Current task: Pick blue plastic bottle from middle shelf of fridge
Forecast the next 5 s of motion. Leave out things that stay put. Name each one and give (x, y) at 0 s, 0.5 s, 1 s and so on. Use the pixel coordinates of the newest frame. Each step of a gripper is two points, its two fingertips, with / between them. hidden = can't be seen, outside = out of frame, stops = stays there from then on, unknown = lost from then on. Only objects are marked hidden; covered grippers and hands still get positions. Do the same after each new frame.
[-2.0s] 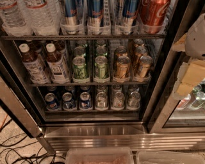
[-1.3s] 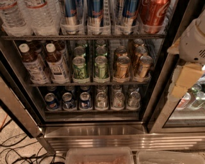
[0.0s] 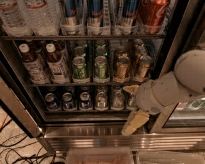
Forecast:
robot gripper: (123, 88)/(125, 134) (111, 89)/(111, 138) (103, 86)/(101, 138) (108, 98)/(105, 148) (110, 97)/(100, 143) (111, 87)/(91, 127) (113, 79)/(89, 116) (105, 79)/(79, 118) (97, 79)/(70, 120) (86, 77)/(57, 117) (79, 75)/(47, 111)

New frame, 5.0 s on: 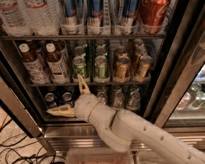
robot gripper: (79, 75)/(47, 111) (79, 76)/(45, 109) (79, 77)/(43, 106) (80, 80)/(43, 107) (73, 82)/(34, 109) (68, 84)/(27, 112) (59, 86)/(17, 113) (57, 77)/(17, 105) (52, 76)/(20, 99) (47, 78)/(26, 93) (46, 78)/(26, 92)

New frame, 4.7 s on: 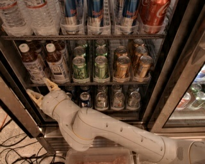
robot gripper: (45, 79)/(27, 91) (47, 77)/(25, 93) (50, 76)/(22, 96) (49, 75)/(23, 93) (48, 73)/(24, 90) (48, 68)/(26, 84) (47, 65)/(26, 80) (44, 64)/(25, 79) (43, 64)/(23, 79) (43, 63)/(22, 77) (45, 59)/(21, 73)

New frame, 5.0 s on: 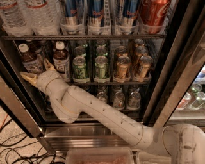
plastic tea bottle with blue label and white cap: (33, 64) (33, 64) (32, 63) (32, 63) (33, 64) (33, 65) (32, 64) (31, 63) (27, 58) (25, 53) (27, 58)
robot gripper: (45, 59)/(21, 73) (44, 59)/(22, 71) (43, 60)/(23, 69) (42, 60)/(24, 69) (42, 60)/(24, 69) (43, 59)/(24, 68) (42, 58)/(23, 68) (41, 57)/(21, 67) (37, 50)/(18, 63) (34, 44)/(17, 61) (34, 49)/(19, 67)

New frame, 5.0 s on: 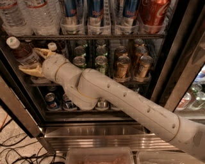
plastic tea bottle with blue label and white cap: (27, 58) (29, 57) (32, 61) (32, 67) (29, 74) (29, 76) (29, 77) (30, 78) (30, 76) (29, 74) (29, 74)
robot gripper: (34, 49)/(19, 67) (35, 49)/(20, 67) (37, 52)/(23, 70) (38, 58)/(24, 77) (35, 65)/(20, 86) (35, 66)/(20, 86) (35, 67)/(21, 88) (36, 68)/(22, 89) (36, 67)/(22, 87) (37, 65)/(22, 85) (37, 65)/(22, 85)

